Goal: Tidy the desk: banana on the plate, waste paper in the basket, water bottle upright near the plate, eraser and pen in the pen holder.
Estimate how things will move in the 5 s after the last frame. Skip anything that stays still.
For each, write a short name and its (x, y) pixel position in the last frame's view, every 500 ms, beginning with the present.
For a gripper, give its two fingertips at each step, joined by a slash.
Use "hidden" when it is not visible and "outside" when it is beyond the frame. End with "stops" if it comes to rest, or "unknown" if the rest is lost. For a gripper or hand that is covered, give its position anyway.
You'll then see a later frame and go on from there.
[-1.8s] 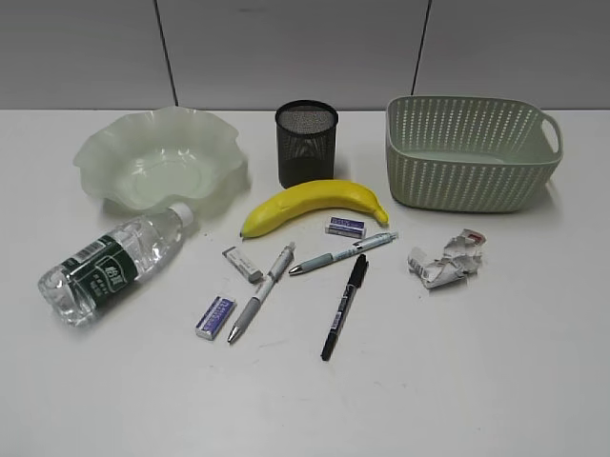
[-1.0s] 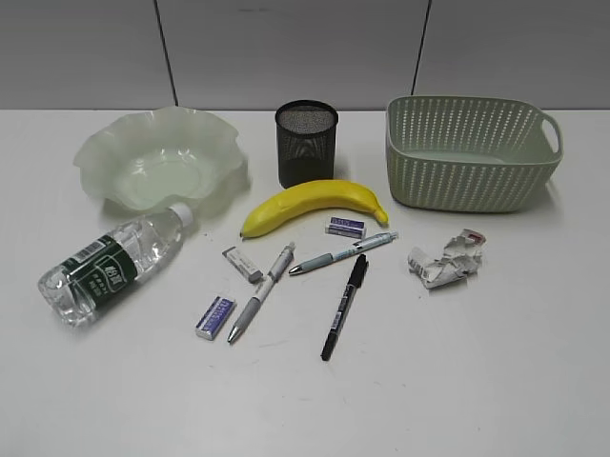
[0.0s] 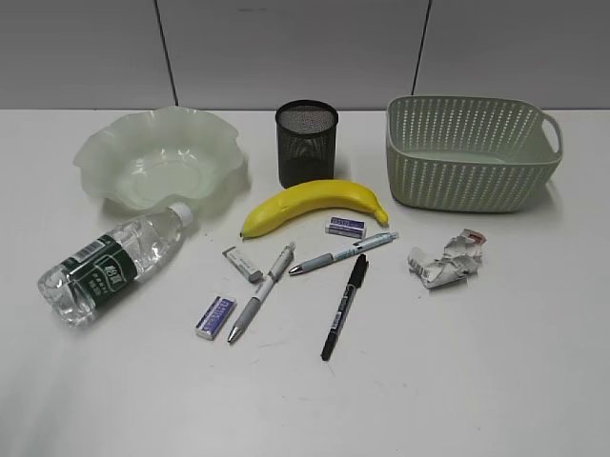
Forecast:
yellow banana: (314, 202) (314, 202) (314, 202) (314, 202) (317, 198) (317, 171) (254, 166) (191, 162) (155, 163) (158, 167) (158, 167)
robot's left gripper: outside (59, 128)/(82, 131) (241, 156)/(264, 174) (271, 185)/(291, 208) (277, 207)/(290, 222) (288, 162)/(301, 177) (146, 61)/(167, 71) (115, 141)/(134, 148) (81, 92)/(118, 104) outside outside

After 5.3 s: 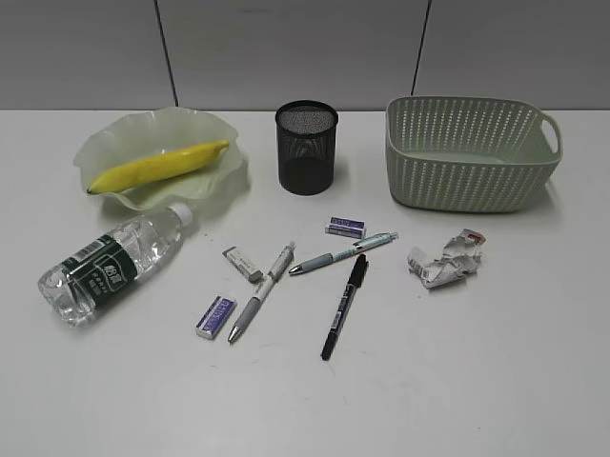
crumpled waste paper: (448, 261) (448, 261) (448, 261) (445, 262) (449, 237) (454, 186) (449, 139) (436, 161) stops
robot's left gripper: outside outside outside outside outside outside outside outside outside outside outside/(32, 218)
robot's right gripper: outside (597, 221)/outside (456, 232)/(514, 228) (432, 258)/(480, 263) (446, 271)/(476, 273) (487, 98)/(519, 95) (440, 111)/(480, 104) (522, 96)/(571, 87) outside outside outside

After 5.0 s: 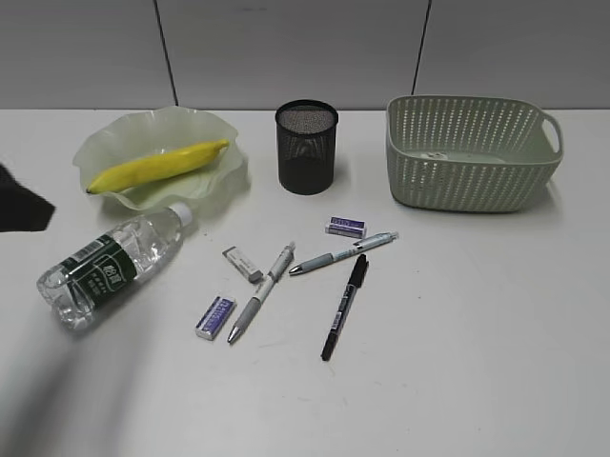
water bottle with green label: (113, 265) (113, 265) (113, 265) (105, 237) (97, 210) (89, 183) (112, 173) (151, 173) (150, 196) (150, 219) (158, 237)
robot's left gripper: outside/(32, 218) (108, 210)/(148, 235) (112, 220)/(151, 245) (123, 258)/(156, 279) (152, 250)/(181, 271) (116, 186)/(157, 202) (79, 122)/(130, 126) (144, 163)/(187, 174) (142, 215)/(183, 223) (147, 212)/(188, 219) (145, 220)/(189, 230)

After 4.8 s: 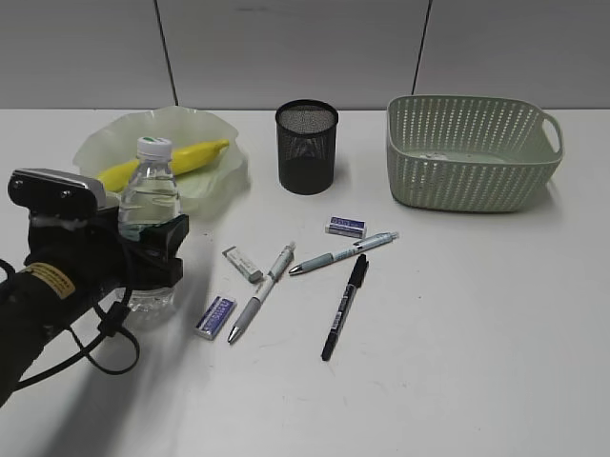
yellow banana: (158, 167) (162, 149) (165, 131) stops
pale green wavy plate: (158, 158) (159, 145) (160, 132) stops
water bottle with green label: (150, 231) (167, 243) (185, 255) (188, 257) (188, 256) (184, 255) (176, 252) (176, 229) (162, 230) (151, 234) (152, 233)
robot's left gripper: (145, 217)/(186, 226) (143, 220)/(190, 231) (144, 220)/(190, 231) (168, 195)/(212, 204) (183, 155)/(226, 159) (183, 201)/(227, 208) (194, 221)/(226, 230) (189, 184)/(219, 193) (151, 175)/(177, 180) (148, 174)/(173, 180) (111, 87)/(168, 95)

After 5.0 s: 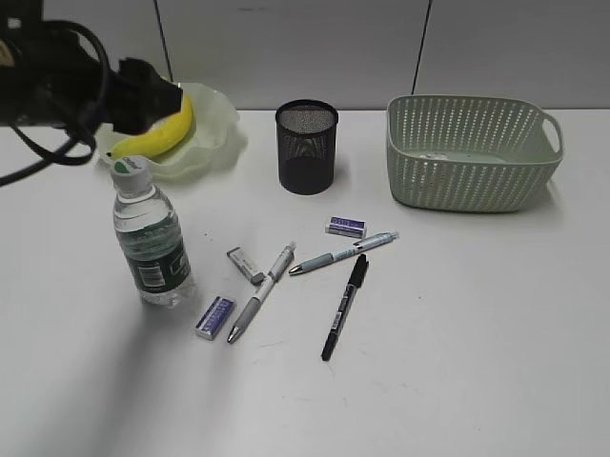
black marker pen: (344, 307) (344, 307) (344, 307) (344, 307) (344, 307) (344, 307) (345, 307) (359, 288) (350, 159) (316, 66) (299, 103)
robot's left gripper: (119, 99)/(176, 108) outside outside stops
robot's right gripper: outside outside outside outside (405, 224)/(431, 227) (336, 266)/(369, 269) (332, 297)/(363, 300) (350, 307)/(358, 307) (351, 159)/(359, 159) (293, 21)/(300, 18) (294, 105)/(309, 100)

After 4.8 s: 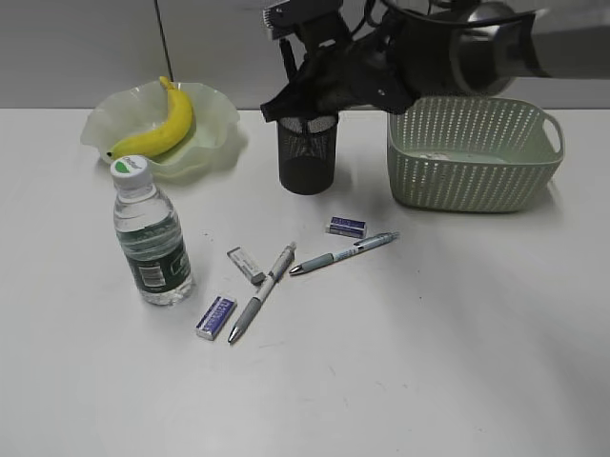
black marker pen: (296, 96) (304, 117) (312, 137) (314, 142) stops
white pen with grey grip: (261, 293) (261, 293) (261, 293) (261, 293) (261, 293) (261, 293) (261, 293) (264, 294) (281, 248) (317, 101) (310, 72)
robot's left gripper: outside outside outside outside outside (151, 241)/(190, 253) (246, 264)/(284, 275) (245, 302)/(277, 315) (258, 301)/(265, 304) (320, 100)/(328, 101) (307, 83)/(313, 83)
robot's right gripper: (297, 99)/(303, 96) (311, 85)/(354, 74) (442, 96)/(477, 82) outside outside stops

